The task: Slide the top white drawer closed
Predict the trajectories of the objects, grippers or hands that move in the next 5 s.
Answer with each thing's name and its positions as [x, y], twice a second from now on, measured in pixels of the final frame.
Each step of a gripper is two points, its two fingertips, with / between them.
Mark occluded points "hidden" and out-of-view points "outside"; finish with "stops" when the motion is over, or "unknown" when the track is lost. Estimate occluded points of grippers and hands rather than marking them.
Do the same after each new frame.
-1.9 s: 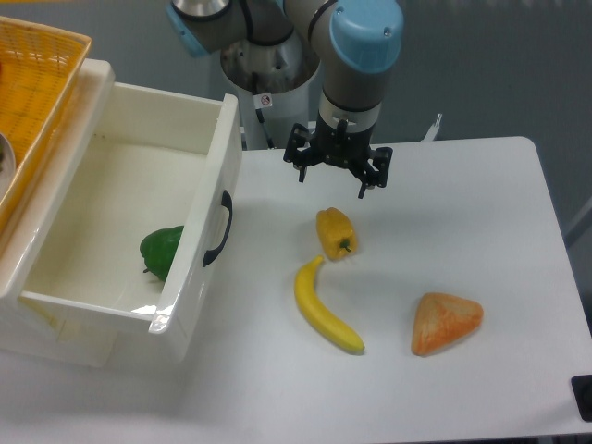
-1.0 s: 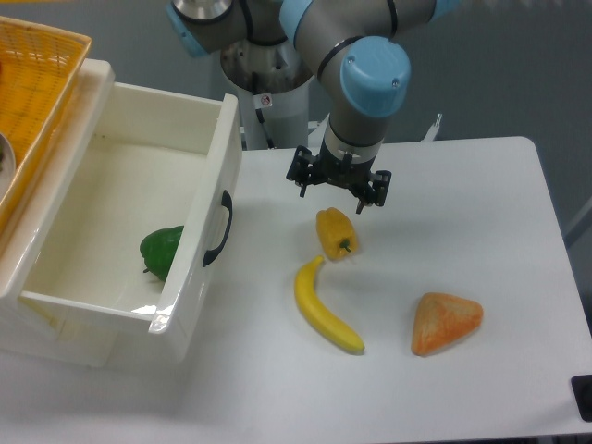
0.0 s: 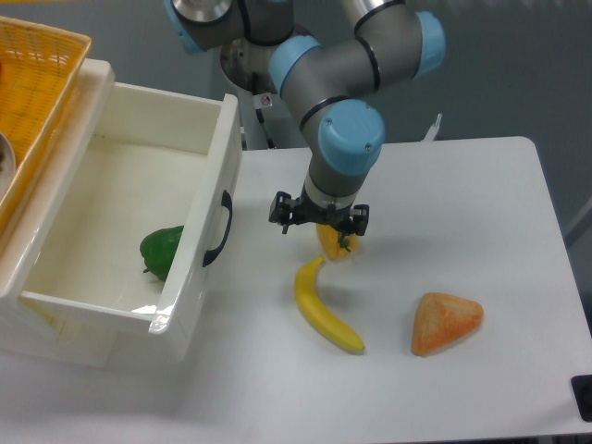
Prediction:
top white drawer: [131, 216] [131, 216] [131, 216] [131, 216] [129, 217] [118, 219] [104, 217] [90, 216] stops
green bell pepper: [166, 253] [166, 253] [166, 253] [166, 253] [163, 253] [149, 255] [131, 251] [114, 249] stops
yellow woven basket: [32, 104] [32, 104] [32, 104] [32, 104] [32, 104] [32, 103] [31, 102] [23, 91] stops
gripper: [338, 237]/[287, 229] [324, 247]/[274, 239] [311, 253]/[261, 244] [304, 253]/[254, 245] [297, 253]/[248, 244] [286, 253]/[236, 243] [269, 255]/[219, 243] [251, 255]/[201, 242] [270, 262]/[219, 250] [273, 269]/[223, 256] [264, 269]/[214, 256]

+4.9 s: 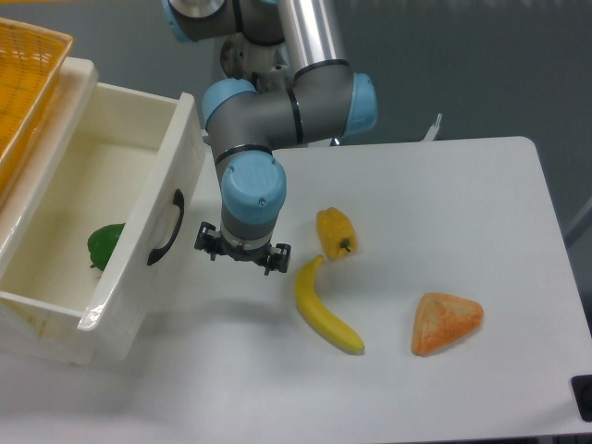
top white drawer: [90, 216] [90, 216] [89, 215] [85, 213] [78, 211] [69, 209] [59, 206] [50, 203] [44, 201] stops
green bell pepper: [114, 249] [114, 249] [113, 248] [107, 247] [97, 244] [85, 241] [71, 238] [57, 235] [48, 233] hidden hidden
gripper: [266, 269]/[217, 256] [257, 270]/[208, 256] [248, 270]/[199, 255] [239, 269]/[190, 253] [230, 267]/[181, 251] [218, 265]/[169, 248] [203, 262]/[154, 244] [189, 260]/[140, 240] [180, 257]/[131, 237] [178, 256]/[129, 236] [173, 255]/[125, 234]

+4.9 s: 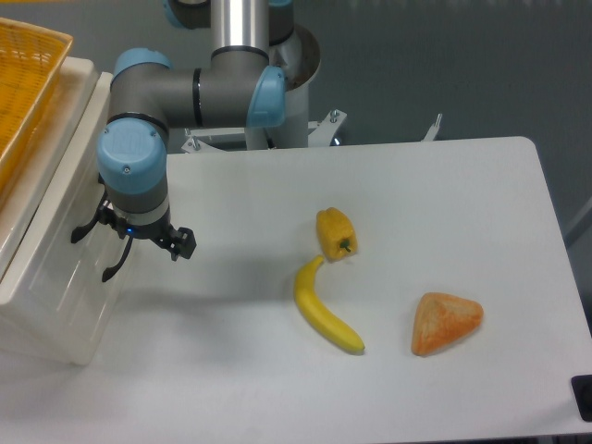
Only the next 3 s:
gripper: [174, 255]/[126, 235] [173, 255]/[125, 235] [171, 254]/[123, 234] [187, 261]/[139, 241] [253, 271]/[206, 247] [344, 258]/[295, 239] [418, 241]/[370, 218]

